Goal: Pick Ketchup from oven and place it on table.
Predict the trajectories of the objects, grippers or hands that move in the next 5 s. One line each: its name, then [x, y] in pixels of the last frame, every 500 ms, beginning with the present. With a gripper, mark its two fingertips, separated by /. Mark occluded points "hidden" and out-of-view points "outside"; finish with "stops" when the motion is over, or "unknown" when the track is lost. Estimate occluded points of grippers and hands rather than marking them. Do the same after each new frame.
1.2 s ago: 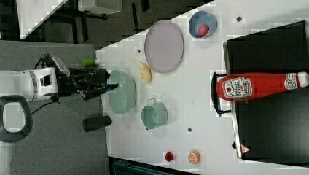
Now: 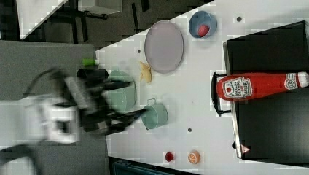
red ketchup bottle: [259, 86] [259, 86] [259, 86] [258, 85] [252, 82] [235, 78] [184, 63] [130, 57] [151, 72] [172, 87] [187, 96]
black two-finger gripper: [132, 84]/[147, 110] [177, 81]/[187, 106] [223, 78]/[227, 101] [233, 76]/[236, 99] [228, 74]/[231, 98] [212, 72]/[220, 96] [170, 65]/[180, 83] [130, 67]/[138, 74] [150, 80]/[158, 86] [170, 93]/[177, 99] [173, 97]/[180, 104]

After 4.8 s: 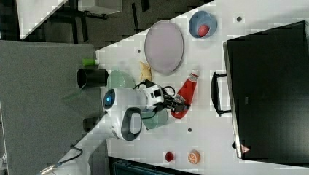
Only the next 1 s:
red ketchup bottle: [185, 96] [189, 95] [194, 94]
black two-finger gripper: [182, 101]/[189, 106] [158, 91]/[167, 101] [133, 81]/[145, 95]

